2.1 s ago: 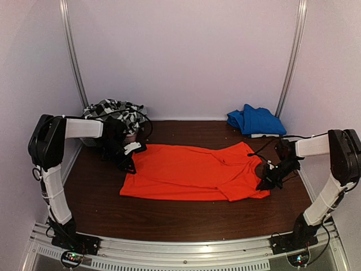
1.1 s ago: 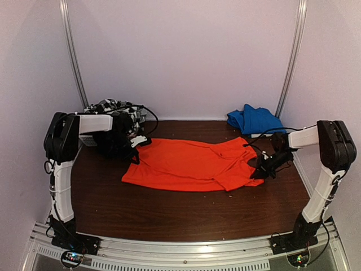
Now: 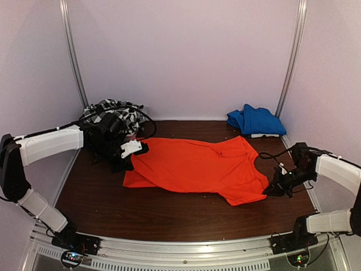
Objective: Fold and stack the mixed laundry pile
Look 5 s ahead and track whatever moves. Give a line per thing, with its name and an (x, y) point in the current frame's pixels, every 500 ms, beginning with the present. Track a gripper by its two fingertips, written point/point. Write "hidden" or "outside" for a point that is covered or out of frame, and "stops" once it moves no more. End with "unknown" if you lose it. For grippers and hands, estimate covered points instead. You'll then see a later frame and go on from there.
red-orange T-shirt: (199, 168) (202, 174) (200, 178) (196, 173) (196, 171) (196, 171) (195, 170) stops
left gripper: (131, 171)/(133, 169) (123, 179)/(126, 177) (122, 198)/(125, 196) (122, 191)/(124, 189) (126, 181)/(128, 179) (129, 181)/(131, 179) (133, 176)/(136, 173) (141, 164)/(146, 160) (167, 154)/(173, 151) (214, 170)/(220, 167) (226, 178)/(231, 175)
right gripper: (262, 193)/(263, 194) (268, 202)/(269, 204) (268, 203)/(269, 205) (262, 178)/(264, 180) (259, 167)/(260, 169) (256, 167)/(257, 169) (252, 162)/(254, 164) (246, 157)/(247, 159) (238, 156)/(239, 158) stops

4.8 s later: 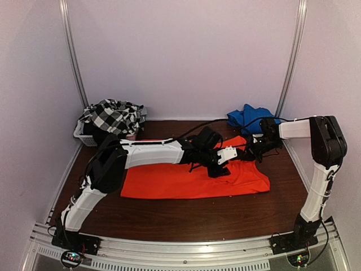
red-orange T-shirt: (193, 169) (193, 169) (193, 169) (192, 169) (191, 168) (191, 168) (191, 168) (191, 168) (197, 174) (197, 188) (197, 189)
left gripper: (226, 176)/(231, 173) (226, 183)/(231, 180) (226, 184)/(230, 182) (218, 177)/(221, 175) (215, 174)/(218, 171) (205, 172)/(209, 170) (189, 170)/(194, 167) (171, 170)/(178, 166) (152, 189)/(157, 186) (147, 191)/(153, 189) (139, 154)/(147, 151)
right gripper: (237, 158)/(239, 160) (237, 160)/(239, 162) (237, 161)/(239, 163) (237, 157)/(238, 159) (235, 154)/(237, 156) (236, 159)/(239, 161) (238, 167)/(243, 171) (240, 175)/(246, 181) (249, 187)/(256, 193) (251, 184)/(259, 191) (252, 170)/(258, 177)

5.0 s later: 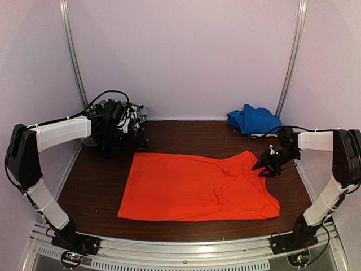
left gripper: (139, 151)/(147, 148) (139, 151)/(146, 148) (140, 151)/(147, 148) (136, 153)/(141, 151) (136, 154)/(139, 152) (136, 155)/(138, 154) (135, 155)/(138, 153) (135, 153)/(137, 152) (134, 152)/(136, 150) (133, 159)/(135, 157) (132, 166)/(134, 164)
right gripper: (252, 169)/(258, 176) (250, 168)/(256, 173) (252, 169)/(257, 173) (252, 170)/(254, 171) (253, 170)/(254, 171) (253, 170)/(254, 172) (253, 168)/(254, 169) (253, 164)/(255, 165) (254, 161)/(255, 162) (257, 168)/(258, 170) (260, 177)/(261, 178)

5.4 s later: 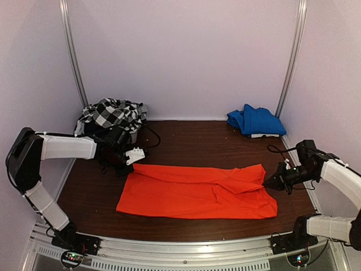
left gripper: (131, 172)/(134, 171) (161, 162)/(166, 159) (199, 169)/(205, 165) (228, 180)/(234, 176) (231, 189)/(236, 186) (229, 190)/(233, 187) (229, 189)/(233, 187) (229, 188)/(232, 186) (228, 186)/(231, 185) (219, 190)/(222, 188) (214, 195)/(217, 193)
right gripper: (262, 184)/(263, 186) (259, 178)/(261, 180) (254, 168)/(255, 169) (250, 161)/(252, 163) (250, 162)/(251, 164) (250, 163)/(251, 164) (251, 160)/(252, 161) (252, 156)/(254, 157) (254, 153)/(255, 155) (256, 170)/(258, 172) (256, 190)/(258, 192)

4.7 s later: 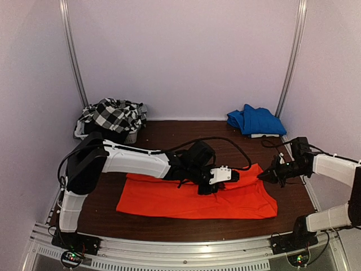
left gripper: (215, 193)/(218, 190) (213, 196)/(216, 194) (213, 189)/(218, 186) (214, 173)/(220, 169) (202, 159)/(210, 152) (188, 158)/(196, 147) (182, 167)/(190, 158) (202, 182)/(209, 179) (215, 190)/(220, 188) (217, 192)/(222, 189) (219, 192)/(222, 189)
right gripper: (257, 176)/(258, 178) (256, 197)/(257, 199) (260, 167)/(264, 172) (257, 161)/(261, 166) (256, 163)/(260, 166) (263, 162)/(264, 164) (266, 165)/(270, 171) (264, 170)/(269, 175) (255, 190)/(260, 195) (250, 202)/(255, 207) (248, 205)/(252, 209)

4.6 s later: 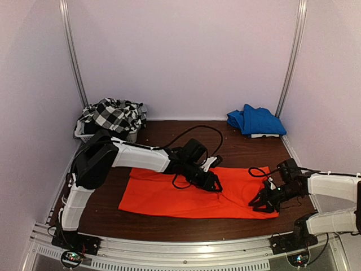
red-orange T-shirt: (198, 192) (198, 192) (198, 192) (198, 192) (198, 192) (198, 192) (198, 192) (193, 189) (186, 185) (180, 181) (182, 181)
left gripper: (218, 192)/(222, 189) (219, 192)/(222, 189) (220, 192)/(222, 190) (218, 188)/(220, 186) (215, 183)/(217, 181) (192, 162)/(200, 160) (174, 164)/(180, 163) (161, 168)/(167, 166) (151, 172)/(157, 169) (145, 178)/(151, 174) (159, 199)/(165, 196)
right gripper: (249, 205)/(253, 210) (248, 205)/(251, 208) (248, 204)/(249, 206) (245, 206)/(247, 207) (242, 207)/(244, 208) (242, 173)/(253, 183) (241, 171)/(253, 178) (233, 160)/(244, 165) (223, 144)/(230, 146) (214, 134)/(219, 135) (214, 158)/(221, 159)

